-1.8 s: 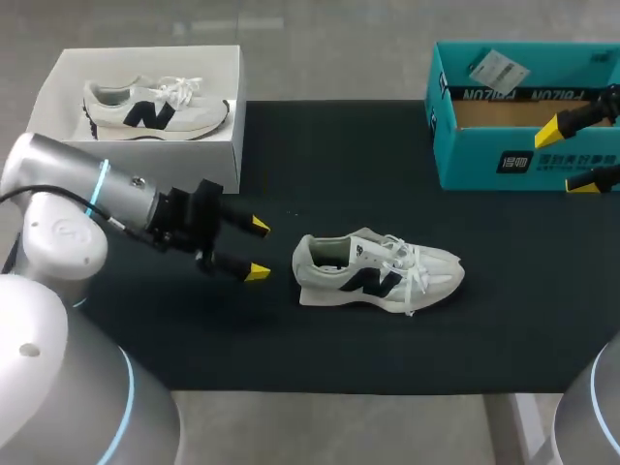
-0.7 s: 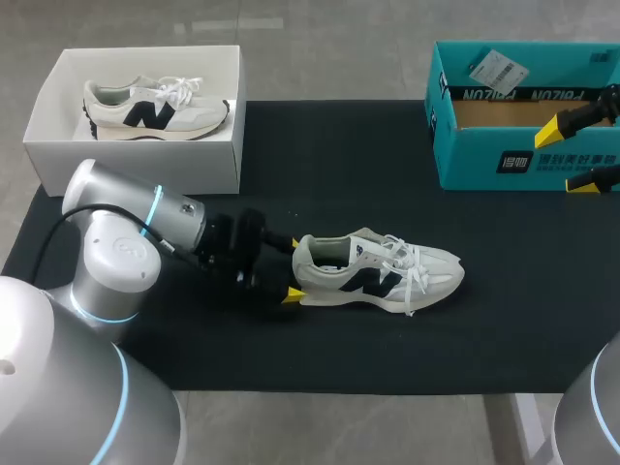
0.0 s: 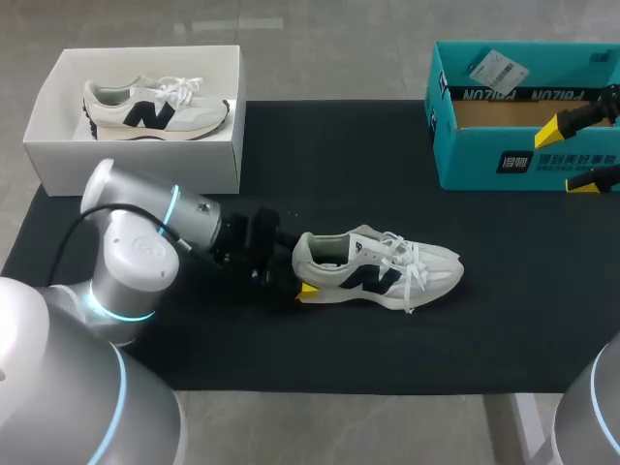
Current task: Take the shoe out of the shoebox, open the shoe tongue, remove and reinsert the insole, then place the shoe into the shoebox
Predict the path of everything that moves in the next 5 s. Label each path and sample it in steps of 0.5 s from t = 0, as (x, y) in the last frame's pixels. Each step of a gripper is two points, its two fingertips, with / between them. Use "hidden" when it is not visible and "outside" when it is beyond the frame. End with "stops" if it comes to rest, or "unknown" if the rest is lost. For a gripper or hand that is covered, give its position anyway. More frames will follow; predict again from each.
robot's right gripper: (535, 146)/(563, 185) (535, 146)/(563, 185) (525, 152)/(556, 191) (452, 162)/(497, 195) (407, 187)/(458, 211) (366, 202)/(419, 219) (343, 220)/(397, 229) (338, 238)/(389, 242) (346, 252)/(391, 250) (367, 249)/(380, 248) (394, 245)/(395, 245)

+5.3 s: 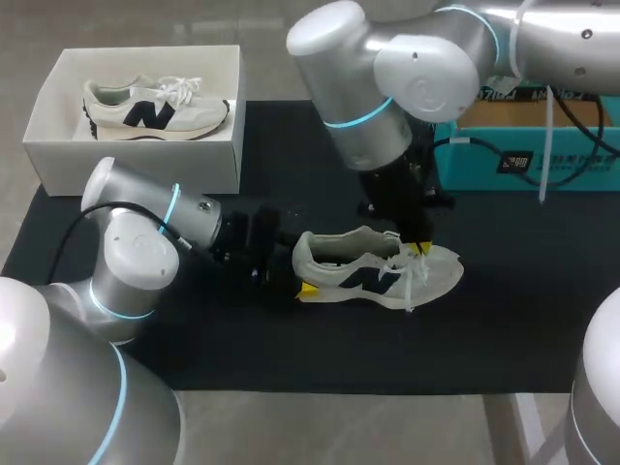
robot's right gripper: (422, 254)/(424, 254) (444, 270)/(445, 270) (427, 266)/(453, 270) (406, 242)/(456, 250) (374, 211)/(428, 219) (357, 215)/(412, 210) (362, 218)/(411, 204) (349, 217)/(383, 185) (358, 226)/(369, 185) (364, 226)/(367, 183) (347, 225)/(345, 208)

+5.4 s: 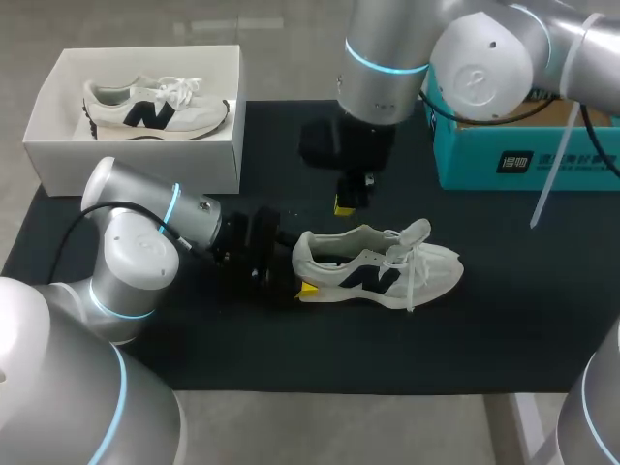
robot's right gripper: (343, 215)/(343, 215) (349, 229)/(349, 228) (364, 242)/(364, 242) (360, 266)/(360, 265) (362, 264)/(362, 264) (364, 264)/(363, 261) (365, 266)/(363, 254) (365, 278)/(363, 265) (364, 280)/(363, 277) (367, 274)/(367, 272) (367, 254)/(367, 252)

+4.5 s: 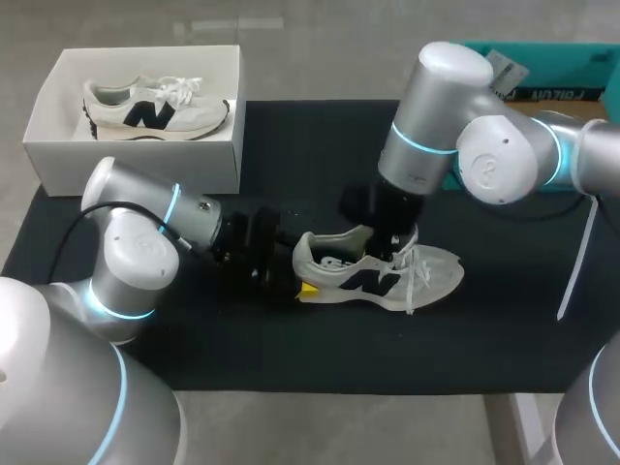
black insole: (376, 272) (375, 265) (376, 258) (368, 253) (363, 253) (363, 253) (362, 254) (356, 246) (351, 237) (337, 203) (334, 199)
robot's right gripper: (367, 274)/(367, 272) (367, 254)/(367, 252) (371, 246)/(371, 243) (357, 238)/(357, 235) (353, 239)/(352, 231) (355, 234)/(352, 219) (349, 234)/(344, 222) (339, 237)/(338, 234) (337, 210)/(337, 209) (321, 171)/(320, 170) (318, 165)/(317, 164)

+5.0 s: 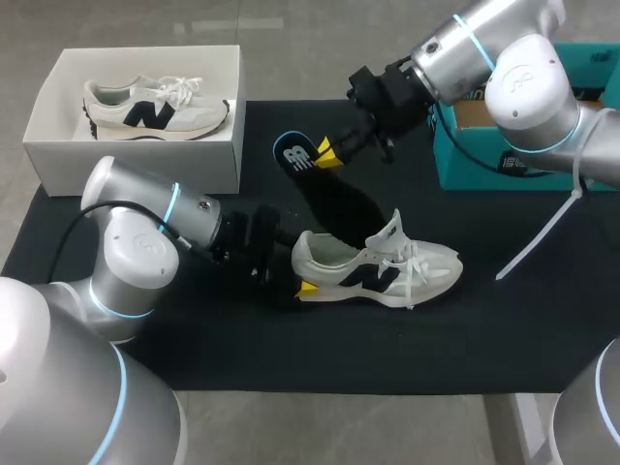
black insole: (334, 199) (334, 199) (333, 159) (333, 139) (337, 143) (342, 166) (347, 189) (365, 198) (392, 199) stops
robot's right gripper: (318, 165)/(317, 164) (318, 165)/(318, 164) (321, 121)/(320, 120) (325, 102)/(325, 101) (329, 101)/(329, 100) (341, 102)/(342, 102) (357, 151)/(357, 150) (395, 167)/(395, 166) (416, 153)/(417, 152) (407, 161)/(407, 160) (409, 162)/(409, 162)

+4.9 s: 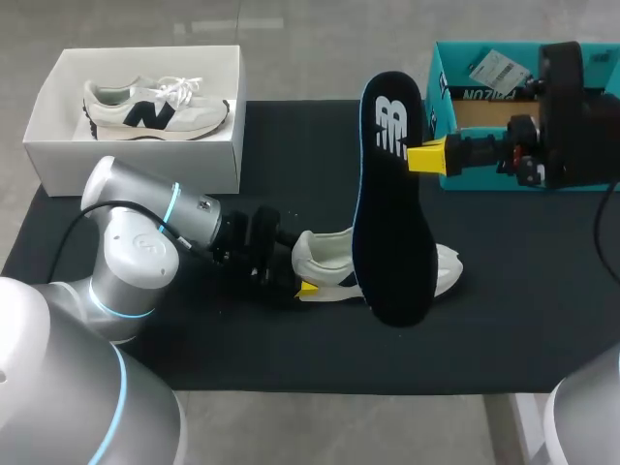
robot's left gripper: (317, 259)/(316, 289) (317, 257)/(315, 293) (312, 246)/(308, 284) (304, 234)/(299, 274) (311, 230)/(310, 270) (309, 231)/(310, 272) (299, 223)/(304, 263) (299, 222)/(303, 262) (299, 222)/(303, 263) (305, 216)/(310, 257) (330, 205)/(335, 246)

